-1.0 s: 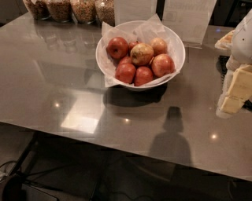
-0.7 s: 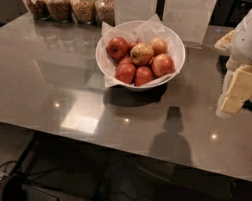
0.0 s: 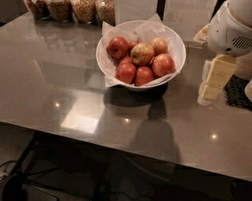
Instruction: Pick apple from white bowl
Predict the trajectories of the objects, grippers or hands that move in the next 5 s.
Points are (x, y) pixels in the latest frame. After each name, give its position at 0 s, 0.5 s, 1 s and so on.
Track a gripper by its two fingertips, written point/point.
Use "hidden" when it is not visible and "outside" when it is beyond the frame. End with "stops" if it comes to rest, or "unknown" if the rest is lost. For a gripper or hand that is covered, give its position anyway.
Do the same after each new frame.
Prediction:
robot gripper: (204, 103)/(195, 40) (181, 91)/(172, 32) (163, 78)/(157, 24) (161, 73)/(155, 20) (156, 58)/(150, 10) (159, 65)/(156, 21) (156, 67)/(152, 24) (151, 66)/(146, 23) (144, 66)/(139, 25) (145, 69)/(141, 30) (143, 68)/(139, 38)

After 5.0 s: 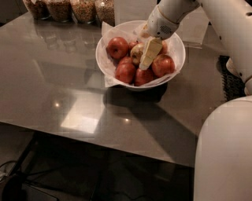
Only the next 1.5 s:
yellow-red apple: (142, 54) (141, 54) (140, 54) (142, 40)
robot gripper: (143, 68)/(139, 38) (141, 65)/(139, 42) (141, 64)/(139, 44) (143, 51)/(141, 29)

